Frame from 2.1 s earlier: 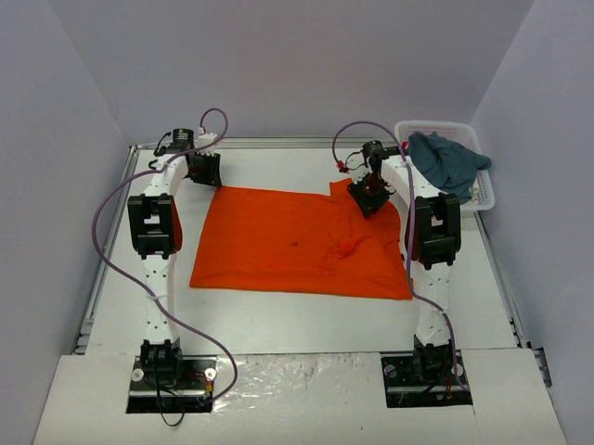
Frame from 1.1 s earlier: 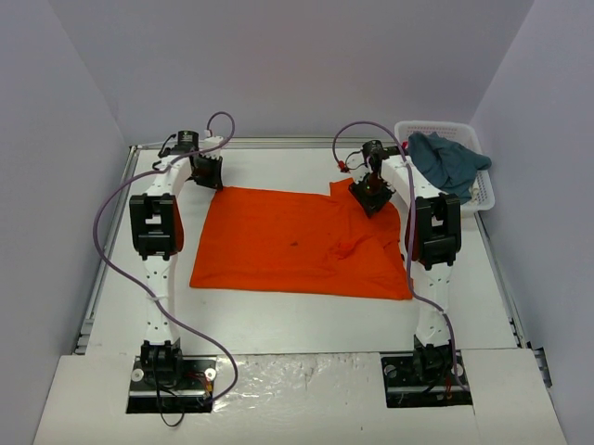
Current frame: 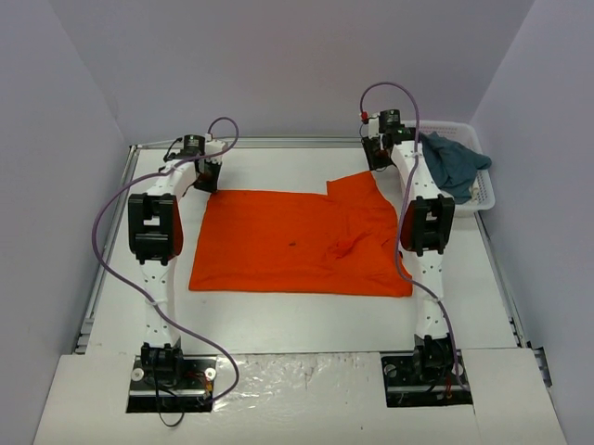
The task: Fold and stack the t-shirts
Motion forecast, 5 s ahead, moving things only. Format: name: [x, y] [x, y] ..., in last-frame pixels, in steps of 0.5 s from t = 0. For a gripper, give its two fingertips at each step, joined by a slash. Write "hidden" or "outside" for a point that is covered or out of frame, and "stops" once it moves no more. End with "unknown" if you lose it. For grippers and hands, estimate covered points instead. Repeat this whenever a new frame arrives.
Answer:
orange t-shirt: [302, 241] [302, 241] [302, 241] [302, 241] [302, 241] [302, 241] [302, 241] [300, 243] [299, 246] [298, 250] [298, 254]
robot's left gripper: [216, 193]/[216, 193] [215, 193]/[215, 193] [215, 194]/[215, 194] [215, 194]/[215, 194] [215, 194]/[215, 194] [215, 201]/[215, 201] [211, 199]/[211, 199] [211, 198]/[211, 198] [199, 203]/[199, 203] [202, 212]/[202, 212] [198, 213]/[198, 213]
robot's right gripper: [370, 168]/[376, 166] [367, 172]/[373, 171] [365, 175]/[370, 174] [365, 175]/[365, 175] [364, 175]/[364, 175] [367, 166]/[367, 166] [371, 168]/[371, 168] [374, 174]/[374, 174] [379, 186]/[379, 186] [381, 197]/[381, 197] [384, 206]/[384, 206]

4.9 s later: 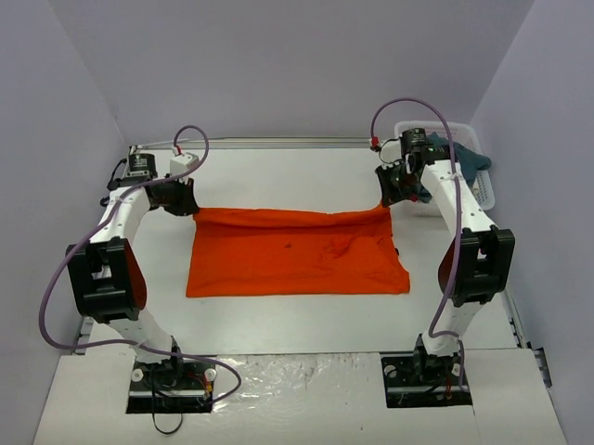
robot's left gripper: [199, 211]/[199, 211] [198, 220]/[198, 220] [198, 229]/[198, 229] [199, 240]/[201, 241] [202, 255]/[204, 259] [200, 245]/[204, 249] stops
robot's right gripper: [383, 206]/[383, 206] [386, 212]/[386, 212] [388, 229]/[388, 229] [381, 247]/[387, 244] [373, 249]/[381, 245] [354, 240]/[360, 236] [345, 237]/[351, 232] [344, 240]/[345, 239] [344, 246]/[344, 246] [342, 259]/[342, 259] [337, 270]/[337, 270]

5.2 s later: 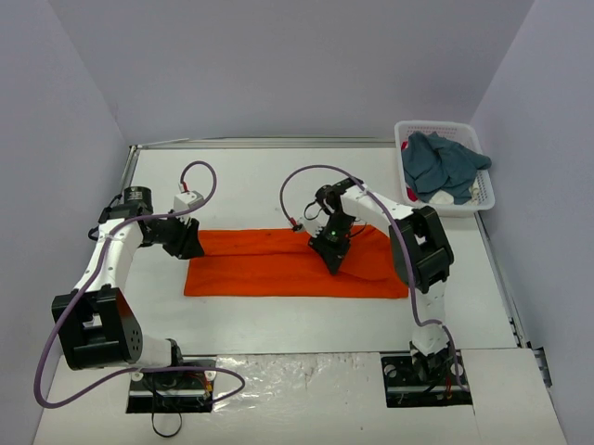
robot's right gripper: [332, 276]/[333, 275] [330, 284]/[335, 277] [323, 258]/[327, 251] [314, 256]/[318, 250] [309, 268]/[312, 261] [303, 274]/[306, 267] [314, 278]/[318, 269] [303, 242]/[309, 227] [368, 244]/[368, 244] [379, 242]/[379, 242] [379, 242]/[379, 242]

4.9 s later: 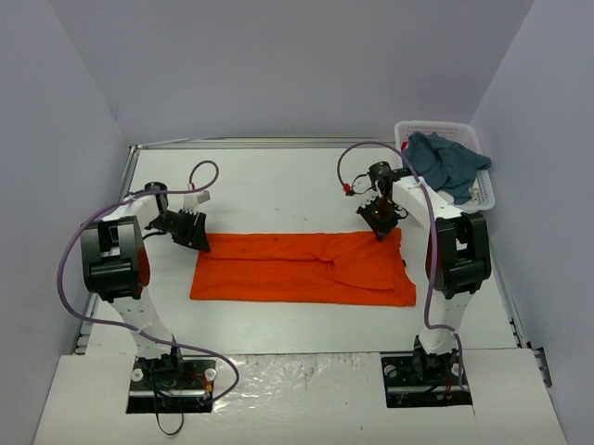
robot's left gripper: [205, 250]/[209, 251] [210, 250]/[214, 252] [214, 251]/[215, 251] [212, 254]/[212, 254] [210, 263]/[210, 263] [208, 260]/[209, 261] [208, 262]/[209, 263] [207, 255]/[210, 258] [205, 253]/[209, 256] [210, 256]/[211, 257] [208, 253]/[208, 253]
robot's right gripper: [379, 242]/[379, 242] [379, 243]/[379, 243] [379, 246]/[379, 246] [378, 249]/[378, 249] [379, 253]/[379, 253] stops

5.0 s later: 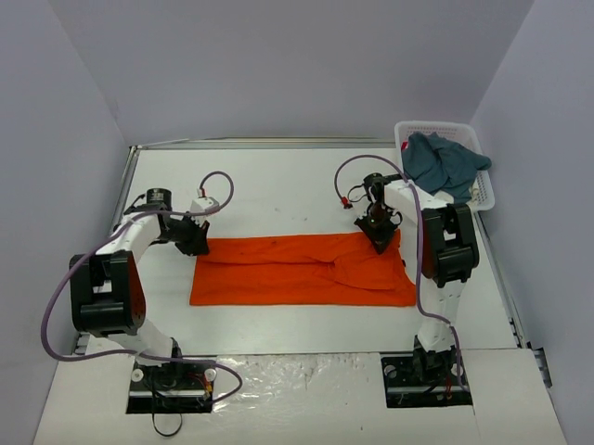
orange t-shirt: [303, 270] [303, 270] [304, 271] [304, 271] [304, 270] [303, 270] [303, 269] [294, 251] [291, 237] [299, 246] [314, 258]
robot's left gripper: [209, 253]/[209, 253] [204, 263]/[204, 263] [206, 270]/[206, 270] [198, 273]/[199, 276] [202, 249]/[202, 249] [219, 253]/[219, 253] [218, 256]/[218, 256] [214, 258]/[214, 258] [227, 271]/[227, 271] [263, 297]/[263, 297] [292, 329]/[292, 329]
robot's right gripper: [379, 254]/[379, 254] [379, 254]/[379, 254] [379, 254]/[379, 254] [379, 254]/[379, 254] [379, 254]/[379, 254] [383, 253]/[383, 253] [385, 272]/[385, 272] [370, 235]/[370, 235] [345, 187]/[345, 187] [324, 180]/[324, 180] [319, 181]/[319, 181]

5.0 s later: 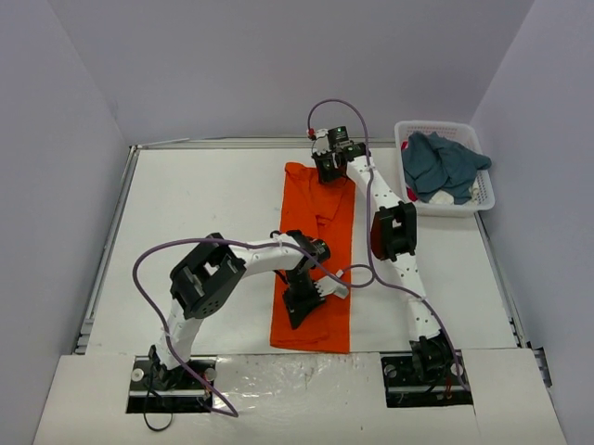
orange t-shirt: [315, 259] [317, 261] [317, 261] [317, 261] [317, 260] [317, 260] [315, 246] [314, 226] [311, 220] stops
robot's left gripper: [295, 330]/[295, 330] [304, 331]/[304, 331] [308, 266]/[308, 266] [248, 236]/[248, 236] [227, 233]/[227, 233] [220, 231]/[220, 231] [216, 230]/[216, 230] [214, 230]/[214, 230] [213, 229]/[213, 229] [213, 228]/[213, 228] [202, 228]/[221, 243]
robot's right gripper: [318, 181]/[318, 181] [310, 183]/[310, 183] [314, 167]/[314, 167] [329, 219]/[329, 219] [325, 263]/[325, 263] [322, 266]/[322, 266] [318, 253]/[318, 253] [319, 224]/[319, 224] [312, 214]/[312, 214] [311, 217]/[311, 217] [333, 224]/[341, 215]

